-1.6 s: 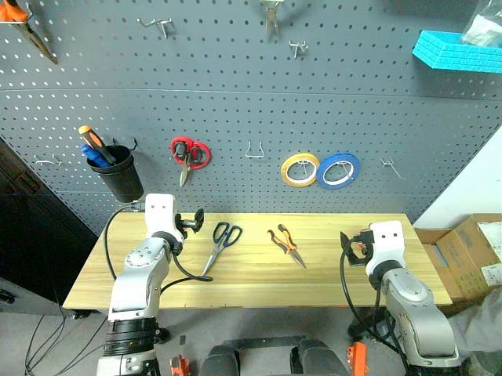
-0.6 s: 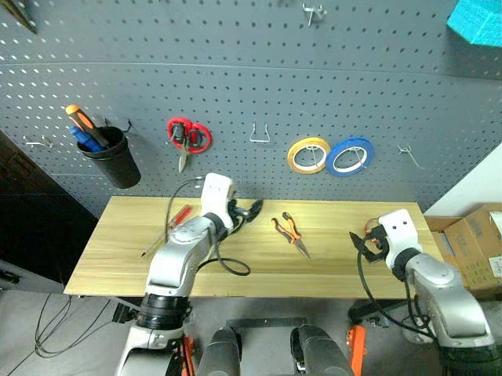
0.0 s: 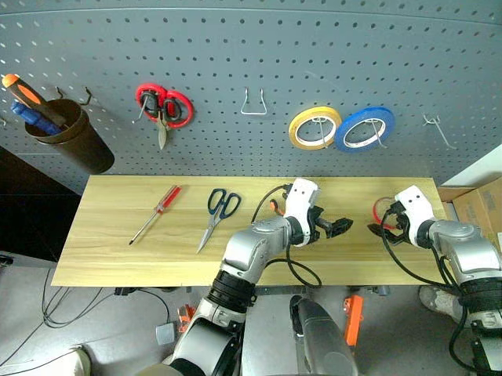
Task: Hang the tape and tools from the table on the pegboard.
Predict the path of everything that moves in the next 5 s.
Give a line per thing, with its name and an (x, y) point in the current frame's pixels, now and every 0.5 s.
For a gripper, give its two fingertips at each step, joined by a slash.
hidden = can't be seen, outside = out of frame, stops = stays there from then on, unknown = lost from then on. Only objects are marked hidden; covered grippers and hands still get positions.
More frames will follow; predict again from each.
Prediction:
red tape roll: (386, 213) (388, 209) (392, 209) (411, 216) (464, 164) (461, 155) (457, 145) (443, 137) (422, 131) (424, 136) (423, 154)
red-handled screwdriver: (158, 212) (156, 209) (155, 206) (154, 208) (147, 212) (147, 212) (147, 212) stops
left gripper: (322, 208)/(353, 221) (328, 217)/(359, 231) (334, 222)/(366, 237) (344, 209)/(375, 224) (352, 176)/(386, 191) (352, 166)/(386, 180) (352, 157)/(385, 168) (352, 157)/(385, 169) (351, 157)/(384, 169) (345, 166)/(377, 177) (313, 200)/(345, 209)
right gripper: (367, 225)/(397, 213) (371, 219)/(394, 210) (378, 217)/(394, 212) (397, 223)/(405, 221) (431, 172)/(440, 171) (427, 163)/(437, 162) (424, 154)/(434, 153) (411, 147)/(422, 145) (393, 142)/(406, 138) (374, 168)/(409, 152) (366, 183)/(406, 171)

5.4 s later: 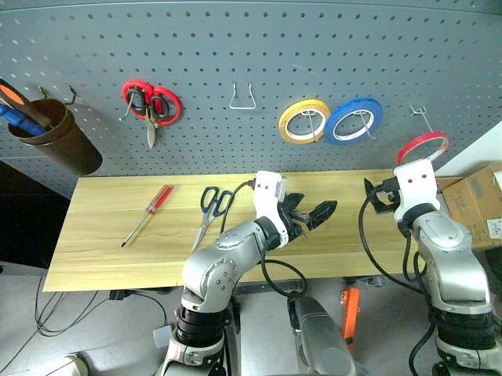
red tape roll: (422, 151) (427, 145) (434, 147) (435, 148) (435, 149) (432, 148) (438, 150) (448, 152) stops
red-handled screwdriver: (151, 213) (151, 212) (151, 212) (151, 212) (150, 212) (150, 213) (152, 210) (157, 205) stops
left gripper: (304, 194)/(337, 201) (327, 173)/(362, 179) (330, 170)/(365, 175) (318, 167)/(351, 170) (311, 170)/(344, 173) (291, 196)/(321, 199) (246, 220)/(276, 224) (223, 225)/(254, 227) (226, 227)/(258, 229) (228, 228)/(260, 230) (231, 229)/(263, 231)
right gripper: (364, 178)/(402, 167) (368, 163)/(405, 154) (374, 152)/(411, 143) (373, 155)/(413, 141) (371, 166)/(411, 152) (343, 196)/(382, 182) (295, 206)/(326, 196) (275, 203)/(304, 195) (277, 213)/(304, 203) (282, 219)/(304, 208) (291, 217)/(301, 211)

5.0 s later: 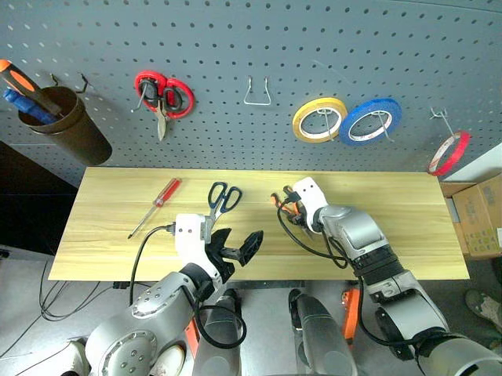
red tape roll: (449, 154) (453, 156) (456, 161) (460, 167) (467, 173) (468, 175) (467, 175) (466, 174) (462, 171) (455, 167) (449, 162)
orange-handled pliers: (292, 210) (303, 199) (291, 129) (279, 59) (274, 49) (271, 61) (277, 73) (284, 84) (291, 92) (286, 92) (281, 93)
blue-handled scissors: (219, 210) (221, 209) (225, 208) (228, 207) (233, 205) (235, 204) (235, 205) (235, 206) (235, 206) (231, 207) (227, 208)
red-handled screwdriver: (157, 205) (159, 204) (164, 203) (168, 201) (175, 198) (178, 197) (178, 198) (178, 199) (177, 199) (172, 200) (167, 202)
left gripper: (231, 229)/(263, 231) (242, 214)/(274, 216) (215, 188)/(251, 188) (188, 162)/(227, 161) (188, 160)/(227, 157) (191, 162)/(229, 159) (192, 162)/(230, 159) (192, 162)/(230, 159) (194, 166)/(231, 164) (199, 186)/(233, 188) (205, 207)/(235, 212)
right gripper: (291, 217)/(301, 211) (300, 208)/(311, 204) (282, 138)/(302, 130) (264, 67)/(294, 57) (258, 57)/(287, 46) (257, 71)/(284, 62) (260, 82)/(291, 72) (263, 92)/(297, 83) (259, 111)/(305, 98) (255, 158)/(289, 136) (252, 206)/(273, 173)

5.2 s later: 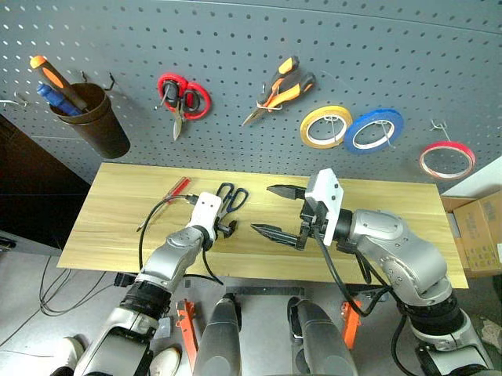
red tape roll: (446, 160) (444, 161) (443, 160) (444, 160) (447, 163) (446, 169) (439, 169) (438, 170) stops
orange-handled pliers: (278, 93) (275, 93) (273, 92) (274, 93) (280, 96) (284, 102) (280, 105) stops
blue-handled scissors: (225, 208) (225, 207) (224, 205) (214, 193) (193, 165) (192, 155) (190, 154) (184, 138) (180, 127) (188, 139) (191, 140)
red-handled screwdriver: (166, 202) (164, 203) (162, 204) (162, 204) (166, 202) hidden hidden hidden (173, 211) (173, 211) hidden
left gripper: (207, 215)/(236, 222) (211, 214)/(231, 219) (216, 215)/(223, 218) (206, 207)/(214, 209) (187, 183)/(197, 185) (187, 175)/(198, 177) (185, 176)/(198, 178) (179, 161)/(193, 162) (176, 151)/(190, 152) (184, 161)/(198, 162) (184, 164)/(209, 166)
right gripper: (250, 225)/(267, 188) (251, 224)/(267, 187) (254, 217)/(272, 181) (259, 194)/(284, 163) (264, 171)/(292, 144) (265, 169)/(292, 139) (264, 163)/(294, 133) (265, 162)/(295, 133) (267, 161)/(297, 133) (271, 160)/(301, 134) (271, 161)/(302, 134)

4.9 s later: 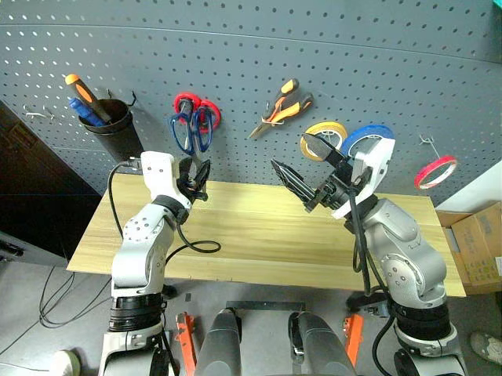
red tape roll: (435, 172) (435, 172) (440, 172) (446, 168) (447, 161) (444, 157) (441, 154) (442, 165) (443, 177) (446, 182) (440, 180)
orange-handled pliers: (281, 109) (278, 109) (280, 106) (279, 100) (273, 91) (268, 88) (265, 88) (278, 98) (287, 108) (293, 113) (288, 113)
blue-handled scissors: (192, 141) (188, 137) (185, 132) (182, 128) (168, 123) (159, 122) (158, 121) (180, 123) (195, 128) (205, 131) (200, 130)
red-handled screwdriver: hidden (171, 213) (172, 210) (168, 207) (164, 204) (168, 211) (177, 225) (157, 182) (113, 107) (87, 36) (103, 55)
left gripper: (188, 157)/(209, 160) (174, 182)/(208, 183) (140, 202)/(175, 205) (145, 202)/(175, 207) (161, 198)/(183, 205) (171, 201)/(181, 206) (181, 215)/(190, 219) (154, 175)/(164, 175) (110, 98)/(121, 96) (84, 23)/(95, 21) (100, 50)/(111, 48)
right gripper: (271, 160)/(302, 133) (271, 163)/(303, 137) (236, 223)/(257, 186) (220, 213)/(242, 179) (222, 210)/(247, 179) (231, 207)/(256, 177) (234, 205)/(259, 176) (229, 193)/(255, 161) (222, 172)/(249, 140) (211, 152)/(241, 120) (214, 146)/(245, 116)

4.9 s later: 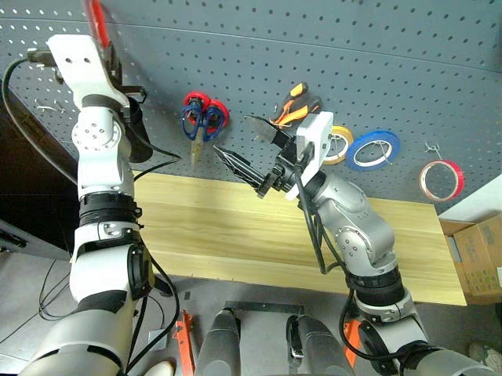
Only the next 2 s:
red tape roll: (441, 180) (438, 180) (435, 182) (432, 184) (420, 183)
orange-handled pliers: (288, 113) (285, 113) (285, 117) (284, 121) (276, 126)
red-handled screwdriver: (104, 49) (101, 92) (116, 103) (130, 113) (135, 126)
left gripper: (100, 44)/(111, 42) (98, 90)/(110, 88) (138, 101)/(161, 101) (177, 112)/(212, 114) (211, 125)/(252, 128)
right gripper: (213, 146)/(245, 116) (217, 146)/(249, 117) (237, 157)/(269, 130) (257, 168)/(289, 142) (277, 180)/(312, 157)

